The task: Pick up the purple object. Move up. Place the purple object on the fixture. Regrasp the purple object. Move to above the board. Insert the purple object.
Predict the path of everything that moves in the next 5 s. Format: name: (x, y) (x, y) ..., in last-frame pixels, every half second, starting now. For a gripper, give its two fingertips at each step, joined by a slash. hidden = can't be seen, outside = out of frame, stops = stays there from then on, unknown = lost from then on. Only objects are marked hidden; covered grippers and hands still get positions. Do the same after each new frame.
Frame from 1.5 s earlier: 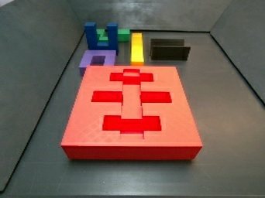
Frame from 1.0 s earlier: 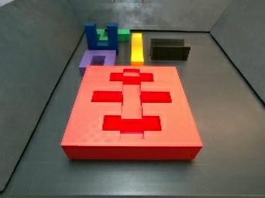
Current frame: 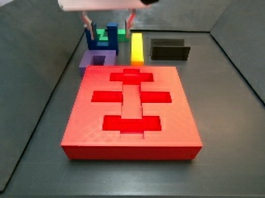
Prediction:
purple U-shaped block: (98, 62) (98, 62) (98, 62) (98, 62) (98, 62) (98, 62) (97, 62) (96, 61) (96, 61) (95, 61) (94, 58)
gripper: (126, 35)/(94, 37) (125, 50)/(95, 51) (126, 56)/(96, 56) (123, 61)/(94, 59) (122, 65)/(93, 63) (121, 67)/(93, 66) (119, 70)/(92, 68) (114, 70)/(97, 68) (113, 69)/(100, 68) (112, 67)/(99, 66) (112, 67)/(99, 67)

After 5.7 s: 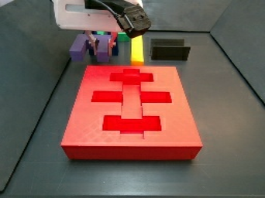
purple U-shaped block: (91, 48) (100, 39) (108, 30) (122, 22) (142, 17) (157, 14) (163, 20) (164, 32) (169, 28) (174, 30) (172, 37)
gripper: (109, 54)/(96, 53) (111, 48)/(97, 48) (126, 27)/(110, 27) (147, 23)/(130, 24) (166, 13)/(150, 15) (180, 8)/(164, 10) (184, 18)/(169, 19) (183, 30)/(170, 30) (187, 24)/(174, 24) (194, 23)/(181, 24) (191, 32)/(178, 33)

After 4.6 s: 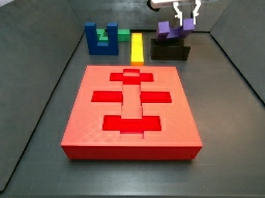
purple U-shaped block: (175, 31) (172, 38) (171, 40) stops
gripper: (194, 25)/(181, 26) (190, 33)/(178, 34) (197, 33)/(170, 36) (207, 28)/(178, 33) (210, 26)/(180, 35) (214, 22)/(183, 29) (216, 18)/(185, 23) (213, 13)/(183, 16) (210, 13)/(180, 15) (202, 27)/(174, 28) (192, 33)/(166, 33)

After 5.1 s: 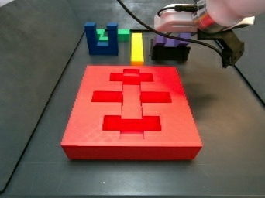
purple U-shaped block: (171, 41) (171, 41) (171, 41) (171, 41) (171, 41) (171, 41) (171, 41) (171, 41) (171, 41) (172, 41) (177, 39)
gripper: (191, 33)/(166, 33) (197, 32)/(171, 32) (208, 28)/(181, 30) (204, 33)/(177, 34) (200, 38)/(174, 38) (201, 38)/(175, 40) (200, 36)/(175, 38) (199, 37)/(174, 39) (198, 39)/(173, 40) (193, 39)/(177, 40) (193, 36)/(181, 37)

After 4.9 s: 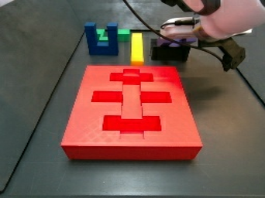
purple U-shaped block: (176, 39) (178, 39) hidden hidden hidden hidden hidden hidden hidden (132, 26) (141, 56)
gripper: (192, 37)/(181, 38) (194, 36)/(183, 37) (195, 35)/(184, 36) (203, 9)/(190, 10) outside outside outside outside outside outside (181, 50)/(152, 52)

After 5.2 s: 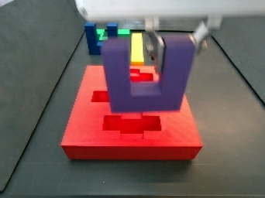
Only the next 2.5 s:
purple U-shaped block: (147, 76) (152, 92) (141, 97) (137, 101) (134, 104) (132, 106)
gripper: (185, 67)/(158, 68) (186, 84)/(161, 85) (172, 92)/(148, 91) (166, 96)/(143, 96) (165, 99)/(142, 98) (164, 104)/(142, 103)

